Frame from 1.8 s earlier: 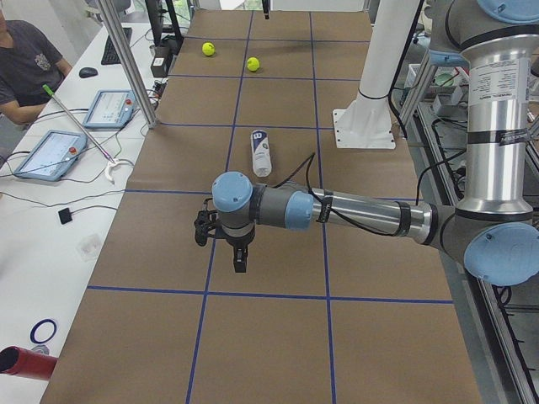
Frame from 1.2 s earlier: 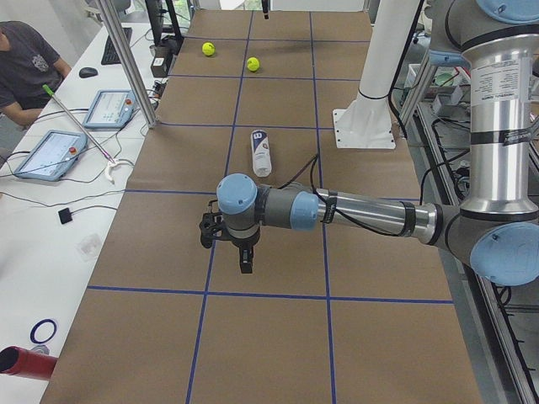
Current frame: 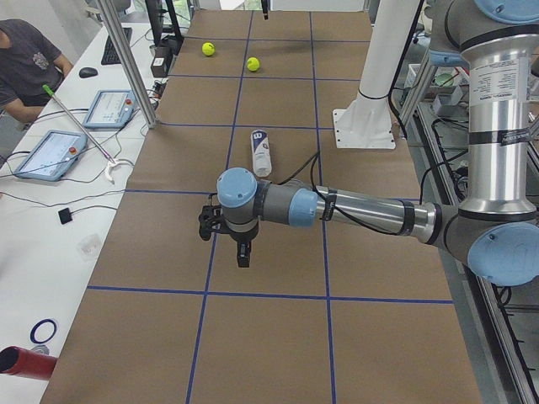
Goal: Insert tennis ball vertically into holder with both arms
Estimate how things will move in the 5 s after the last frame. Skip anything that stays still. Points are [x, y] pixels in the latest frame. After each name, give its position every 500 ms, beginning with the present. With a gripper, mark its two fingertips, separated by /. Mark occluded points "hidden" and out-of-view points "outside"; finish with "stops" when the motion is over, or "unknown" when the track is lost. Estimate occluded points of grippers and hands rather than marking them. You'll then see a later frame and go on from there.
robot's left gripper: [246, 262]/[248, 233] [239, 245]/[246, 218] [233, 195]/[247, 176] [230, 148]/[248, 136] [235, 130]/[254, 121] [239, 125]/[257, 119] [244, 130]/[263, 127] [247, 134]/[266, 132] [249, 136]/[268, 134] [250, 138]/[269, 137] [252, 140]/[270, 139]

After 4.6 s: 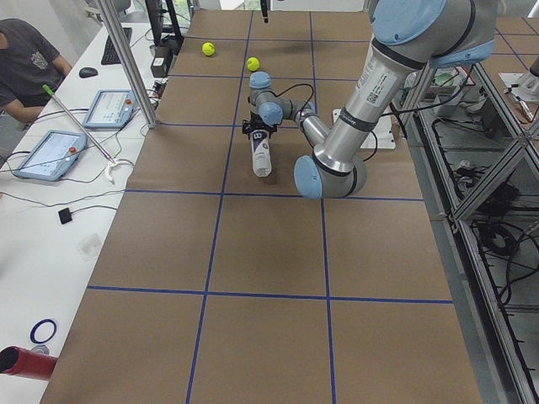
clear tennis ball can: [261, 153] [261, 153] [261, 151] [258, 138] [255, 111] [254, 99] [254, 98] [254, 98] [256, 100] [259, 104] [260, 105]
robot's left gripper: [250, 139]/[269, 138] [252, 140]/[270, 140] [251, 138]/[267, 139] [249, 123]/[264, 125] [243, 91]/[259, 91] [239, 71]/[253, 67] [243, 75]/[256, 68] [243, 82]/[256, 74] [246, 87]/[259, 80] [248, 90]/[261, 83] [249, 91]/[262, 84]
robot's right gripper: [268, 23]/[267, 17] [268, 23]/[267, 17] [268, 23]/[267, 17] [268, 23]/[267, 17] [266, 23]/[265, 17] [262, 27]/[259, 21] [261, 30]/[258, 24] [260, 31]/[257, 25] [259, 31]/[255, 26] [260, 34]/[256, 28] [258, 47]/[256, 40]

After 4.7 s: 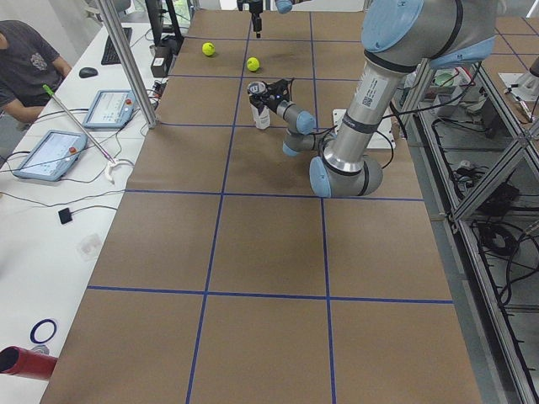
yellow tennis ball: [253, 64] [253, 64] [253, 64] [253, 64] [253, 65] [249, 65] [245, 66] [246, 67] [248, 69] [252, 74] [257, 79]
robot's right gripper: [260, 38]/[257, 32] [257, 54]/[255, 46] [256, 63]/[254, 54] [255, 68]/[253, 58] [256, 69]/[254, 61] [254, 69]/[253, 62] [245, 69]/[247, 64] [243, 68]/[247, 66] [246, 71]/[252, 70] [253, 79]/[258, 78] [255, 82]/[261, 80]

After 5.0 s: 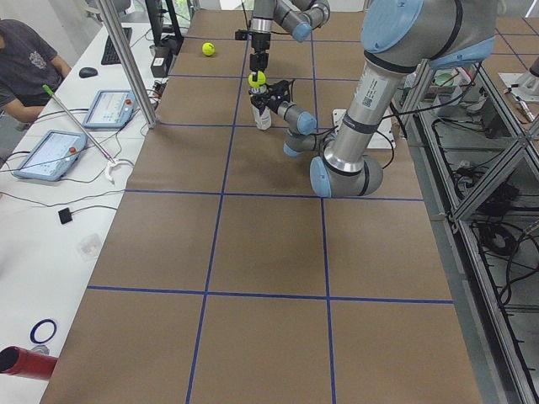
yellow tennis ball: [257, 79] [257, 83] [258, 86] [258, 86] [263, 104] [268, 122] stops
robot's right gripper: [255, 82]/[261, 80] [255, 82]/[261, 80] [255, 81]/[261, 79] [255, 81]/[261, 79] [255, 80]/[261, 78] [256, 78]/[262, 76] [250, 64]/[257, 61] [237, 50]/[242, 45] [221, 45]/[224, 37] [213, 48]/[216, 38] [212, 54]/[216, 44]

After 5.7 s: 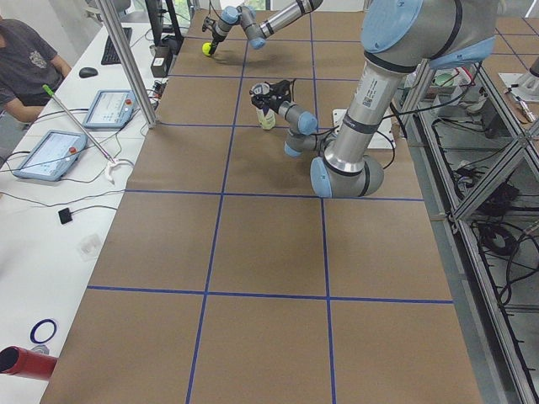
yellow tennis ball: [208, 49] [208, 49] [207, 49] [207, 48] [208, 45] [227, 49] [246, 53] [258, 61] [262, 68] [262, 73] [262, 78]
robot's right gripper: [211, 53]/[215, 42] [209, 53]/[214, 42] [207, 53]/[212, 43] [206, 52]/[210, 45] [205, 48]/[210, 41] [222, 43]/[229, 39] [244, 52]/[252, 50] [254, 60]/[262, 59] [260, 70]/[268, 68] [259, 75]/[267, 74] [258, 79]/[266, 77]

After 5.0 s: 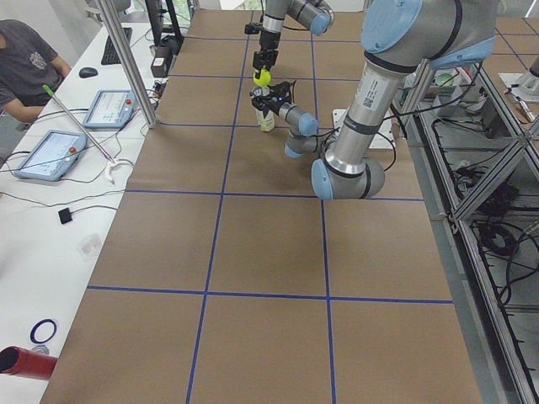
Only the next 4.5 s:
yellow tennis ball: [262, 77] [262, 83] [261, 88] [263, 99] [265, 113] stops
robot's left gripper: [251, 93]/[264, 86] [251, 93]/[265, 85] [251, 93]/[265, 85] [251, 93]/[265, 85] [251, 92]/[265, 84] [252, 88]/[267, 79] [256, 85]/[273, 76] [257, 97]/[273, 87] [239, 119]/[251, 109] [218, 140]/[228, 128]
robot's right gripper: [258, 79]/[266, 77] [258, 81]/[266, 78] [255, 79]/[266, 76] [256, 77]/[267, 74] [255, 73]/[266, 70] [254, 70]/[265, 68] [249, 58]/[260, 56] [245, 48]/[255, 45] [244, 45]/[252, 40] [240, 41]/[247, 35]

